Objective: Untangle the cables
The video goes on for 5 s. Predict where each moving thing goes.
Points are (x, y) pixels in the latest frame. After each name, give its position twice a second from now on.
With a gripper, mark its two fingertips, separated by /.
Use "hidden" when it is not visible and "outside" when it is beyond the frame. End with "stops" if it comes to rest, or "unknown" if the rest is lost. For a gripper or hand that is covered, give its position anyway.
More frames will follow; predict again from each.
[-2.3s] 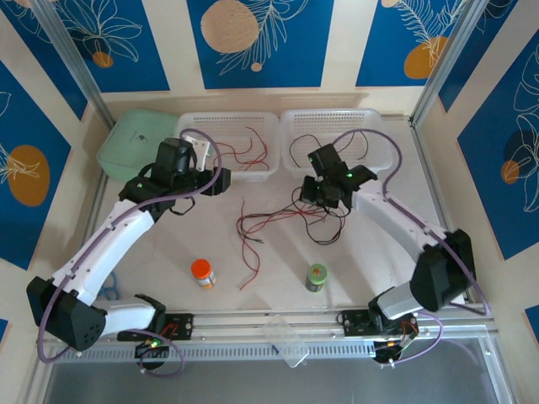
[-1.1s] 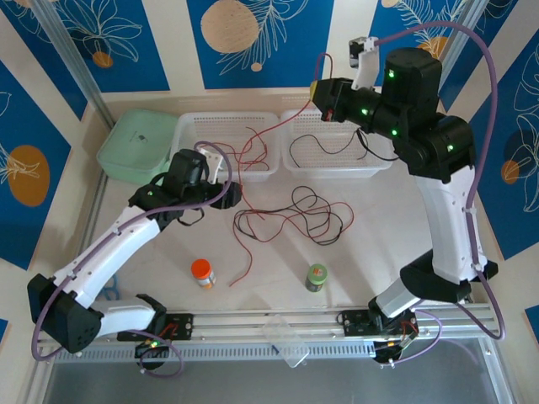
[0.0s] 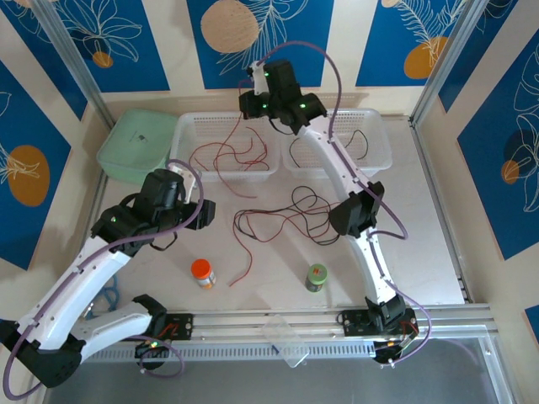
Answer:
red cable: (232, 146) (227, 144) (223, 142) (219, 142) (220, 153) stops
robot's left gripper: (189, 201)/(211, 206) (188, 201)/(210, 206) (188, 201)/(210, 206) (186, 202)/(208, 206) (187, 202)/(209, 206) (196, 204)/(217, 209) (214, 213)/(234, 219) (238, 229)/(255, 236) (246, 228)/(256, 232) (236, 219)/(239, 219) (233, 221)/(238, 222)
robot's right gripper: (243, 102)/(243, 102) (243, 83)/(244, 83) (252, 59)/(252, 59) (245, 102)/(245, 102) (233, 142)/(234, 142) (238, 160)/(249, 161) (234, 138)/(255, 138) (255, 144)/(278, 142) (295, 167)/(318, 168) (307, 175)/(329, 177) (307, 175)/(329, 177)

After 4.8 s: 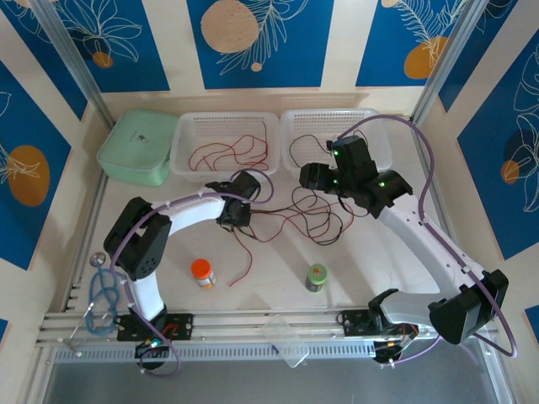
black cable: (283, 216) (283, 216) (283, 216) (283, 217) (283, 217) (283, 216) (286, 212) (299, 185) (313, 159) (325, 141) (337, 128)
robot's left gripper: (234, 219)/(237, 219) (232, 221)/(238, 222) (229, 220)/(236, 221) (234, 222)/(240, 223) (236, 224)/(242, 225) (240, 224)/(241, 224) (253, 203)/(254, 203) (269, 164)/(269, 164) (292, 122)/(292, 122) (318, 97)/(319, 98) (328, 92)/(328, 92)
robot's right gripper: (307, 175)/(329, 177) (307, 175)/(329, 177) (307, 176)/(329, 178) (307, 175)/(329, 178) (307, 176)/(329, 179) (309, 177)/(330, 180) (316, 178)/(337, 182) (326, 178)/(347, 184) (326, 188)/(346, 194) (338, 196)/(359, 202) (344, 214)/(365, 221)

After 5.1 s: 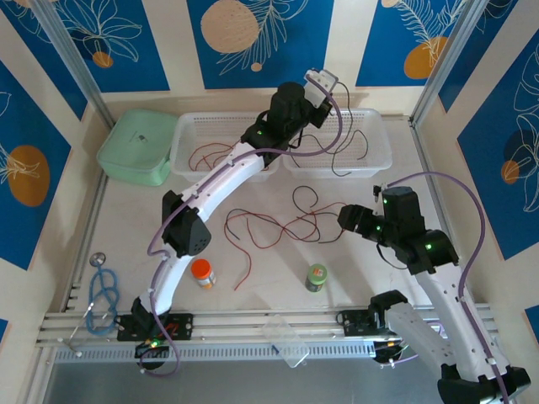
black cable: (339, 126) (340, 115) (339, 102) (332, 121) (325, 142) (320, 145) (316, 145) stops
black cable: (318, 214) (318, 214) (318, 214) (318, 214) (318, 214) (318, 214) (318, 214) (318, 214) (318, 214) (317, 200) (324, 169)
robot's left gripper: (328, 89)/(328, 90) (329, 71)/(329, 71) (323, 55)/(323, 55) (319, 103)/(319, 103) (313, 138)/(321, 143) (320, 109)/(339, 124) (293, 117)/(315, 135) (261, 156)/(283, 173) (248, 162)/(271, 179) (239, 175)/(262, 191) (237, 177)/(259, 193)
robot's right gripper: (345, 214)/(366, 221) (346, 213)/(367, 221) (348, 213)/(368, 220) (348, 214)/(369, 222) (348, 210)/(368, 219) (342, 214)/(361, 222) (336, 231)/(352, 237) (332, 237)/(346, 245) (338, 243)/(338, 243) (341, 210)/(341, 210) (350, 176)/(350, 176)

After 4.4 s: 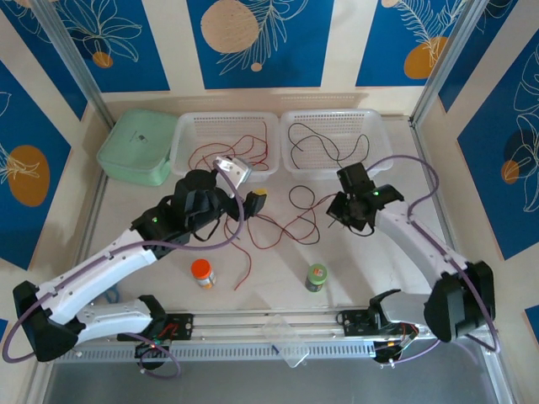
black cable: (316, 204) (323, 173) (330, 142) (336, 121) (339, 135) (340, 141) (342, 151) stops
robot's left gripper: (240, 173)/(263, 189) (237, 178)/(260, 193) (234, 179)/(257, 194) (230, 189)/(252, 202) (222, 196)/(245, 207) (214, 205)/(238, 214) (215, 211)/(240, 218) (209, 212)/(234, 215) (213, 222)/(230, 223) (223, 217)/(235, 218) (226, 213)/(235, 215)
robot's right gripper: (340, 216)/(340, 216) (348, 181)/(349, 181) (358, 136)/(359, 136) (358, 116)/(358, 116) (347, 134)/(347, 134) (348, 142)/(356, 145) (349, 147)/(362, 151) (356, 141)/(375, 146) (342, 181)/(358, 184) (326, 199)/(340, 201) (326, 200)/(339, 201)

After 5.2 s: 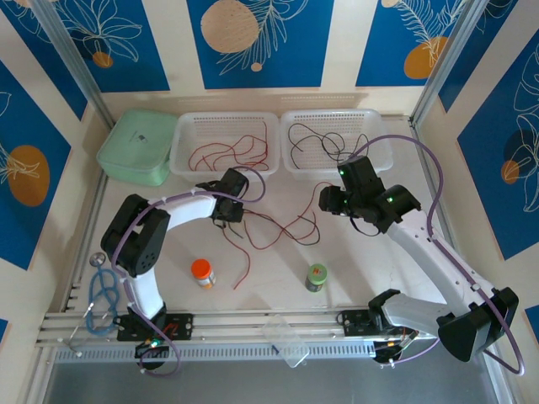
black cable: (275, 226) (277, 209) (280, 192) (282, 175) (304, 154) (326, 133) (334, 121) (329, 142) (327, 148) (322, 149) (320, 150)
robot's left gripper: (228, 213)/(233, 214) (231, 201)/(231, 201) (244, 180)/(244, 180) (262, 139)/(262, 139) (289, 97)/(289, 97) (315, 95)/(315, 95) (320, 89)/(320, 89) (319, 127)/(319, 127) (312, 130)/(322, 137) (309, 97)/(329, 110) (250, 122)/(277, 135)
robot's right gripper: (326, 199)/(340, 201) (327, 200)/(340, 201) (330, 198)/(343, 200) (338, 198)/(351, 201) (341, 200)/(355, 203) (348, 206)/(362, 210) (353, 212)/(367, 216) (353, 214)/(366, 218) (351, 215)/(364, 219) (335, 223)/(348, 226) (296, 237)/(312, 242)

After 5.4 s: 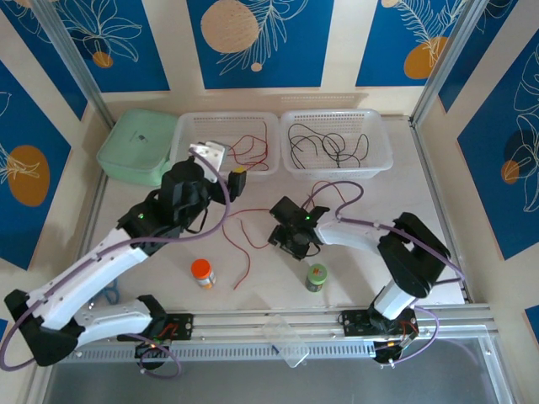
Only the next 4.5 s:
red cable: (294, 215) (291, 212) (291, 212) (287, 208) (285, 195) (284, 177) (283, 158) (288, 132) (279, 105) (255, 107)
red cable: (261, 231) (261, 231) (261, 231) (261, 229) (259, 222) (259, 219) (259, 216) (262, 222) (264, 230) (267, 231)
robot's left gripper: (214, 159)/(241, 169) (210, 186)/(236, 194) (211, 189)/(236, 197) (200, 196)/(226, 204) (197, 201)/(223, 209) (195, 204)/(220, 211) (203, 207)/(226, 214) (217, 222)/(236, 228) (223, 231)/(239, 236) (232, 233)/(238, 234)
robot's right gripper: (277, 242)/(292, 251) (269, 233)/(280, 239) (266, 226)/(280, 234) (267, 226)/(267, 226) (275, 200)/(275, 200) (289, 185)/(290, 185) (295, 157)/(296, 157) (310, 122)/(310, 122) (306, 94)/(307, 94) (269, 81)/(270, 81)

